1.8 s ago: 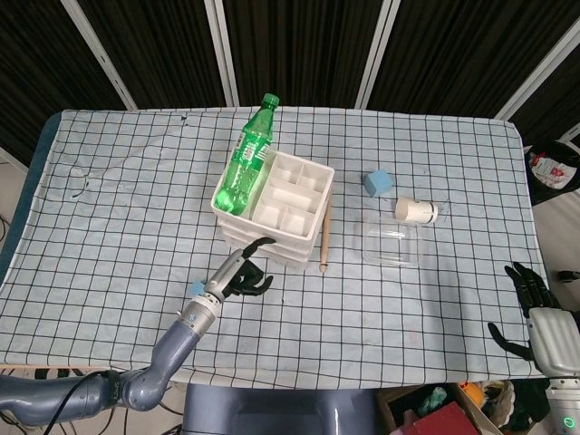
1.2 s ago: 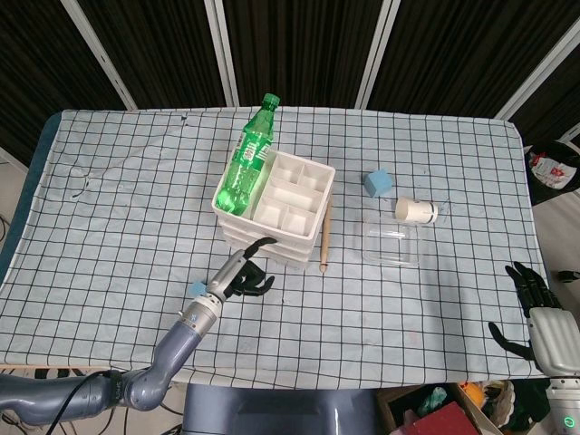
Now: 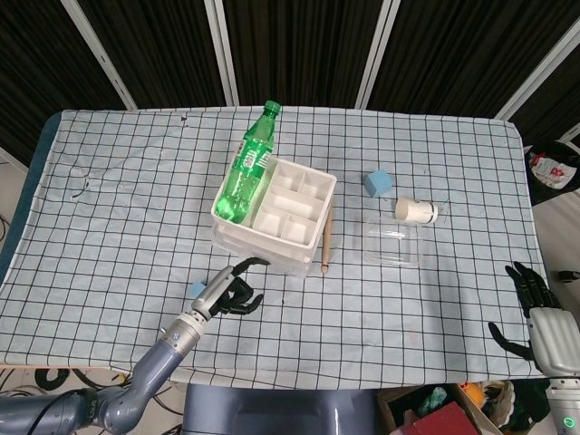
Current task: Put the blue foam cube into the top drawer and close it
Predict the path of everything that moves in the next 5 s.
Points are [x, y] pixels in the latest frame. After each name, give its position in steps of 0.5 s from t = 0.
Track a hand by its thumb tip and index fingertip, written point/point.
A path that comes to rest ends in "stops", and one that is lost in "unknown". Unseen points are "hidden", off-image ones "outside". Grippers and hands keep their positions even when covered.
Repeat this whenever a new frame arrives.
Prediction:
clear plastic drawer: [270, 223] [270, 223] [270, 223] [270, 223] [270, 223] [267, 231] [263, 242] stops
left robot hand: [262, 295]/[269, 264] [250, 310]/[256, 261] [239, 308]/[250, 262] [230, 289]/[245, 250] [230, 275]/[242, 245] [229, 279]/[240, 257] [228, 291]/[240, 258] [196, 294]/[206, 252] [159, 293]/[167, 255] [161, 301]/[171, 267] [182, 307]/[195, 273]

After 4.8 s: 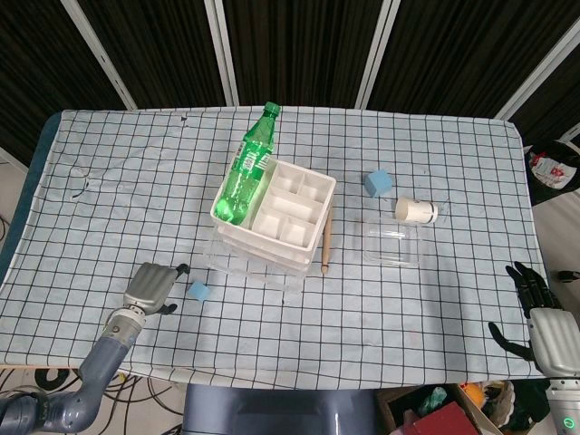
small blue foam cube: [198, 291] [199, 291] [199, 292] [196, 289] [198, 277] [230, 262] [243, 258] stops
left robot hand: [175, 306]/[188, 271] [190, 306]/[203, 276] [194, 301]/[204, 282] [191, 298]/[202, 279] [191, 288]/[204, 266] [222, 273]/[234, 250] [234, 267]/[242, 246] [229, 278]/[234, 265] [216, 299]/[218, 292] [233, 304]/[237, 297] [241, 302]/[244, 295]

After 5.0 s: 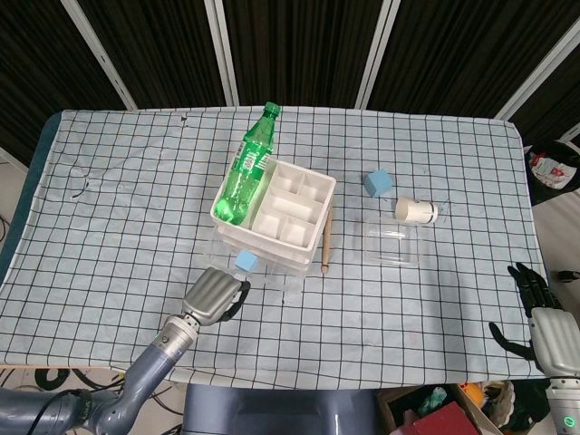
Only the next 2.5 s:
small blue foam cube: [246, 261] [246, 249] [251, 239] hidden hidden hidden
clear plastic drawer: [262, 247] [265, 233] [269, 222] [274, 212] stops
left robot hand: [241, 302]/[244, 295] [253, 292]/[256, 285] [261, 282]/[264, 275] [265, 273]/[268, 266] [240, 276]/[243, 269] [177, 290]/[183, 256]

